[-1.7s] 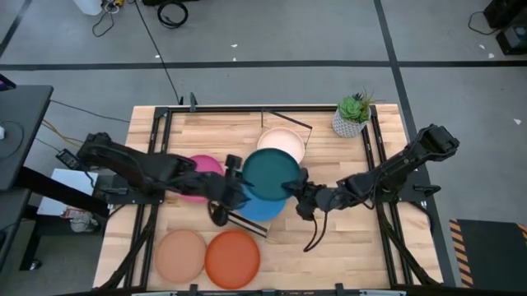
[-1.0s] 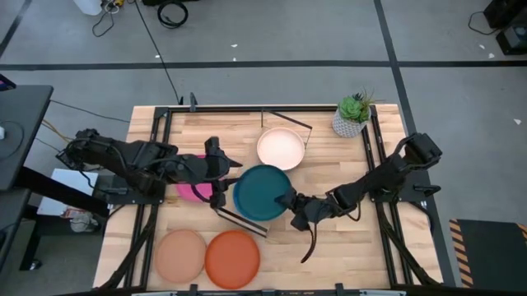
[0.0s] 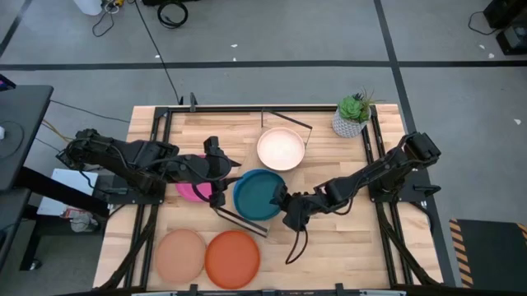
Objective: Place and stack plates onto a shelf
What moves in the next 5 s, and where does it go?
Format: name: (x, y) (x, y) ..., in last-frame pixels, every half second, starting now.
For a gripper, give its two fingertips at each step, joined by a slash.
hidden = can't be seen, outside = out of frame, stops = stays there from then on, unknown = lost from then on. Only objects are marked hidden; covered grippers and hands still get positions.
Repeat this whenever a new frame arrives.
magenta plate: (199, 178) (199, 178) (199, 178) (199, 178) (199, 178) (201, 178) (208, 173) (225, 158) (251, 183) (257, 193) (259, 194)
robot's left gripper: (242, 165)/(243, 177) (238, 167)/(239, 178) (223, 172)/(225, 182) (207, 161)/(211, 168) (201, 149)/(205, 154) (198, 156)/(201, 161) (203, 150)/(203, 151) (217, 129)/(217, 129) (243, 162)/(243, 162) (254, 166)/(254, 167) (256, 162)/(256, 169)
robot's right gripper: (276, 207)/(270, 203) (288, 203)/(283, 197) (300, 205)/(298, 197) (302, 211)/(300, 203) (299, 213)/(297, 205) stops

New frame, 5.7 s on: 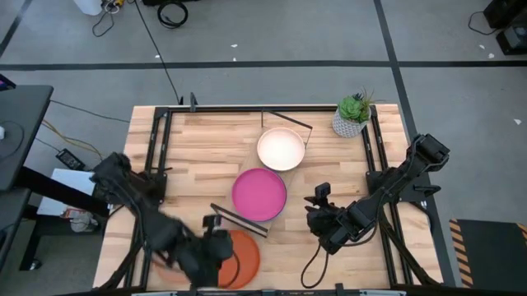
orange plate: (232, 259) (232, 259) (232, 259) (232, 263) (245, 268) (261, 241) (270, 191) (265, 193) (259, 194) stops
robot's left gripper: (231, 246)/(230, 256) (234, 278)/(234, 286) (233, 285)/(234, 293) (231, 289)/(231, 290) outside (262, 287)/(262, 287) (272, 213)/(273, 214) (271, 211)/(271, 211) (267, 208)/(269, 216) (247, 242)/(247, 251) (205, 272)/(210, 279)
robot's right gripper: (306, 206)/(305, 198) (304, 198)/(305, 190) (301, 196)/(302, 188) (301, 197)/(301, 189) (301, 197)/(302, 189) (312, 200)/(313, 192) (314, 203)/(316, 195) (315, 204)/(316, 196) (315, 205)/(316, 197) (313, 203)/(315, 195) (310, 196)/(311, 189)

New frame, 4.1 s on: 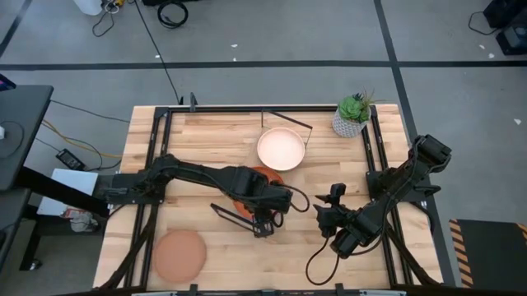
peach plate: (179, 257) (179, 257) (179, 257) (179, 256) (184, 251) (226, 272) (243, 222) (259, 172) (272, 144) (280, 148) (281, 148)
robot's left gripper: (265, 210)/(266, 218) (235, 259)/(235, 269) (196, 271)/(202, 277) (197, 267)/(203, 273) (199, 272)/(199, 272) outside (258, 215)/(258, 215) (268, 161)/(268, 162) (265, 165)/(265, 165) (269, 162)/(268, 163) (271, 156)/(268, 164)
robot's right gripper: (315, 204)/(316, 196) (313, 203)/(315, 195) (308, 192)/(309, 185) (298, 192)/(299, 185) (296, 196)/(297, 188) (299, 202)/(300, 194) (308, 209)/(309, 201) stops

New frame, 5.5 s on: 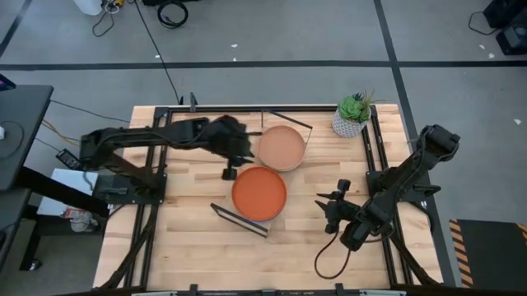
robot's left gripper: (255, 157)/(255, 161) (234, 159)/(234, 163) (220, 159)/(220, 163) (212, 162)/(212, 165) stops
robot's right gripper: (316, 200)/(317, 194) (318, 198)/(318, 194) (314, 187)/(314, 186) (326, 176)/(326, 175) stops

